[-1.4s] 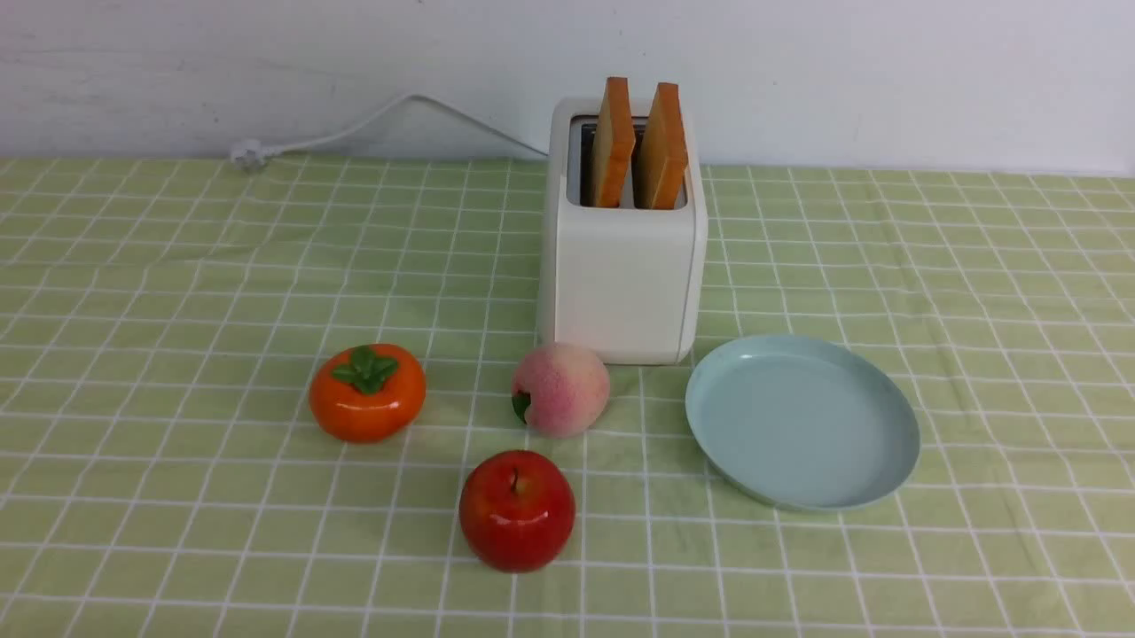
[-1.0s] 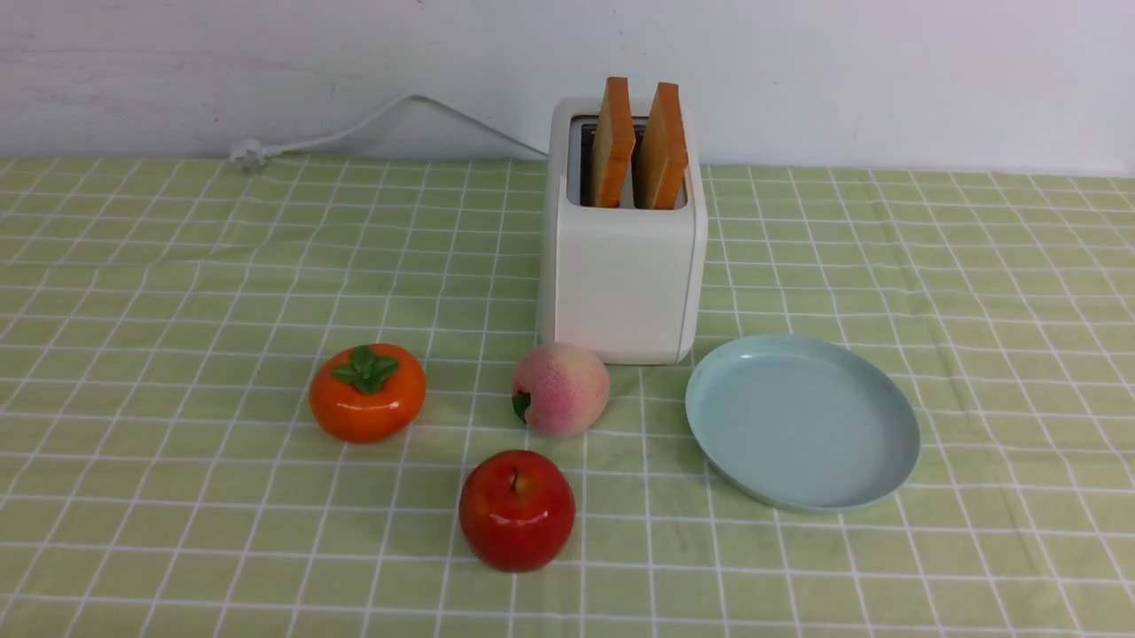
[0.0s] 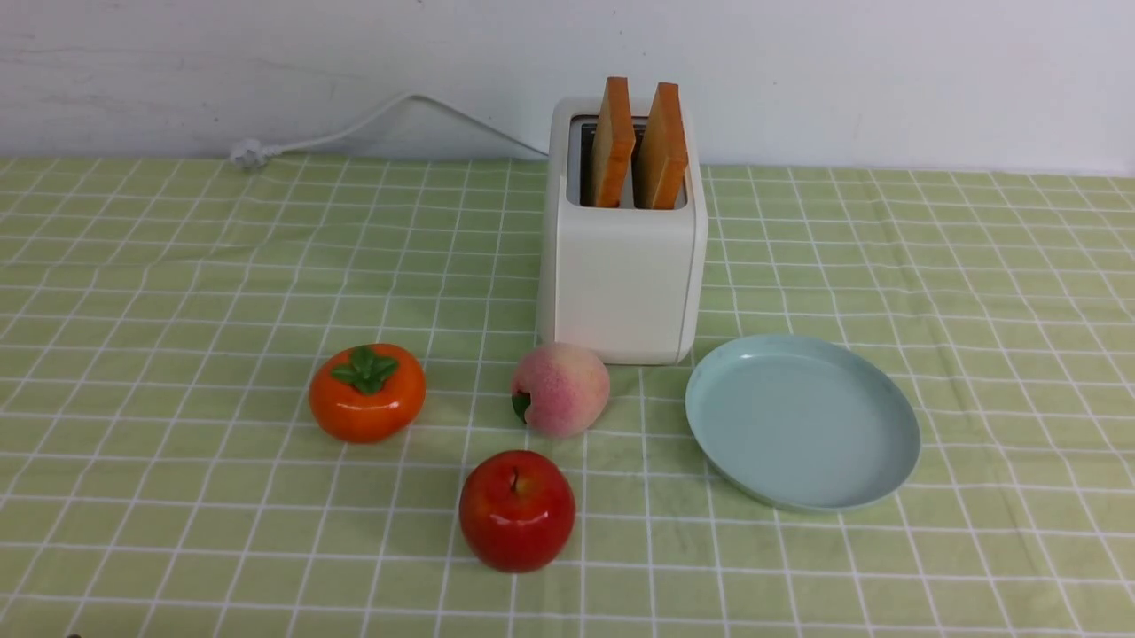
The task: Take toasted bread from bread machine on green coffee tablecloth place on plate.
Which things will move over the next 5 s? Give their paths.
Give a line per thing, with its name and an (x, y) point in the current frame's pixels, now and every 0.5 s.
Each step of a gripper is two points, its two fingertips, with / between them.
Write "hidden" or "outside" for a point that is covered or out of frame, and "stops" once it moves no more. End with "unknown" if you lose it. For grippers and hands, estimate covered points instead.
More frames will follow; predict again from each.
slice of toasted bread: (612, 156) (612, 156) (612, 156) (612, 156) (612, 156) (612, 156) (612, 156) (612, 155) (613, 98) (744, 71) (834, 295)
robot's left gripper: outside outside outside (111, 378)/(111, 378) (509, 210)/(509, 210) (629, 110)/(680, 119) (608, 124)/(666, 130) (604, 134)/(638, 141) (611, 105)/(623, 107) outside (841, 277)/(854, 280)

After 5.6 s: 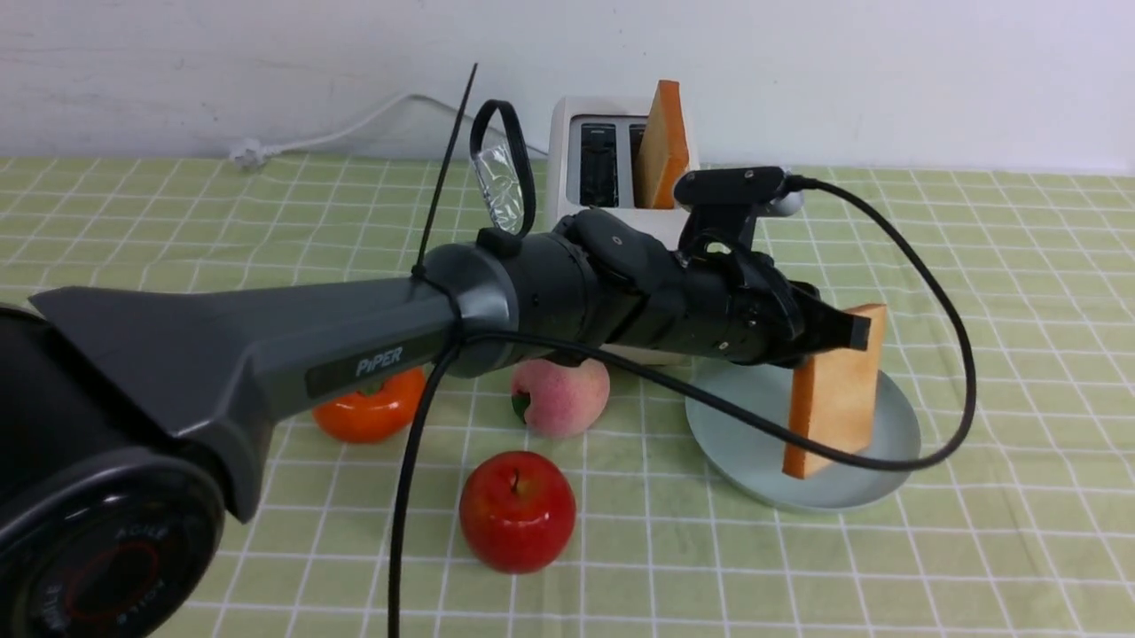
slice of toasted bread: (835, 390) (808, 406) (798, 422) stops
slice of toasted bread: (663, 159) (663, 159) (663, 159) (663, 159) (663, 159) (663, 159) (664, 140) (665, 106) (755, 101) (826, 347) (793, 385)
robot's left gripper: (821, 329)/(838, 332) (790, 229)/(864, 240) (826, 60)/(826, 60) (528, 252)/(528, 252) (368, 343)/(368, 343) (361, 429)/(361, 429) (340, 472)/(340, 472) (330, 460)/(332, 461) stops
robot's right gripper: outside outside outside (968, 395)/(974, 393) (719, 159)/(744, 157) (639, 133)/(698, 132) (657, 140)/(673, 140) (680, 47)/(690, 47) (920, 9)/(932, 7) (867, 270)/(873, 274) (831, 323)/(840, 329)

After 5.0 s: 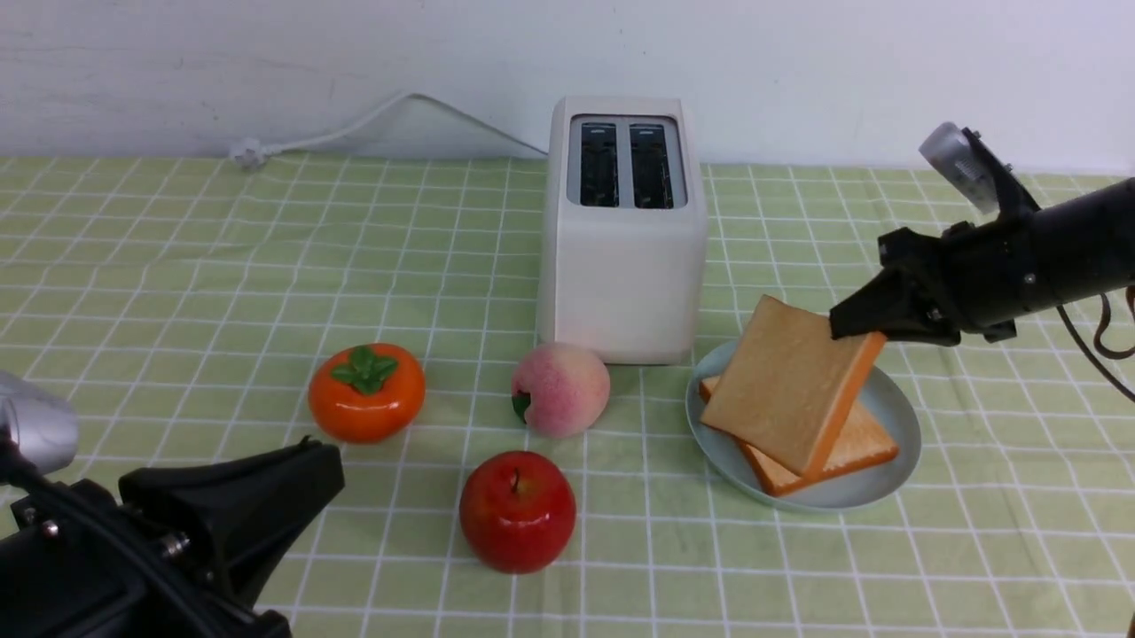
slice of toasted bread: (793, 385) (803, 425) stops
robot's left gripper: (329, 461)/(334, 463) (322, 452)/(327, 454) (175, 392)/(177, 393) (198, 569)/(199, 570) (213, 593)/(215, 595) (212, 592)/(216, 596) (211, 591)/(215, 595) (209, 590)/(215, 593) (208, 588)/(214, 593) (193, 570)/(202, 577) (108, 558)/(108, 558)
robot's right gripper: (831, 323)/(840, 329) (915, 260)/(963, 263) outside outside outside outside outside stops

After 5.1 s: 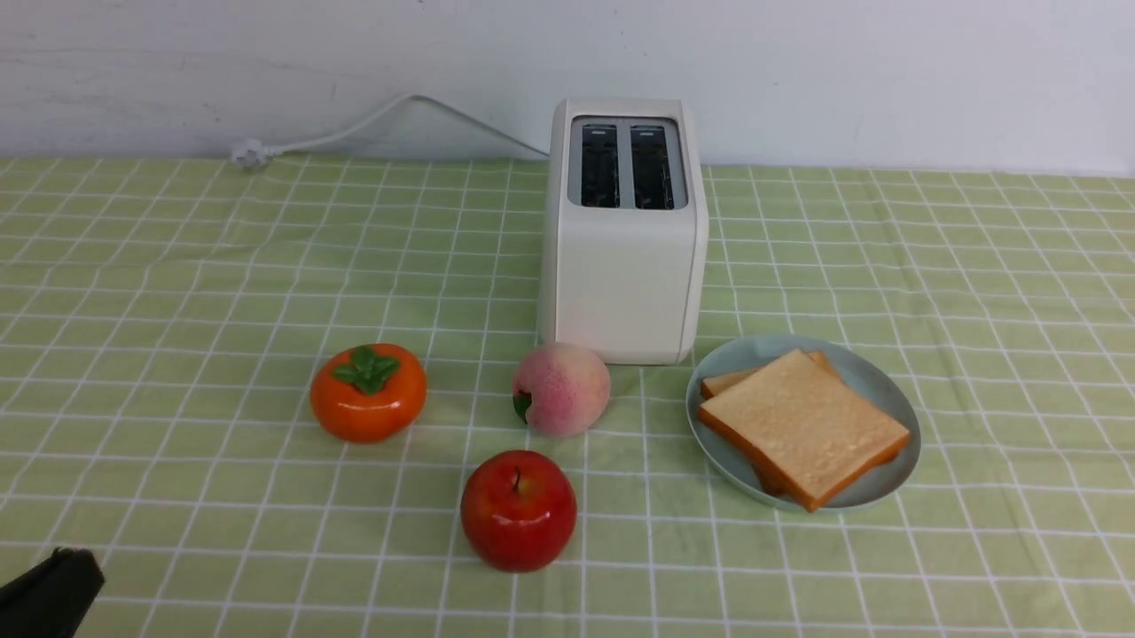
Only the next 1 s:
robot's left gripper: (87, 574)/(87, 574) outside outside

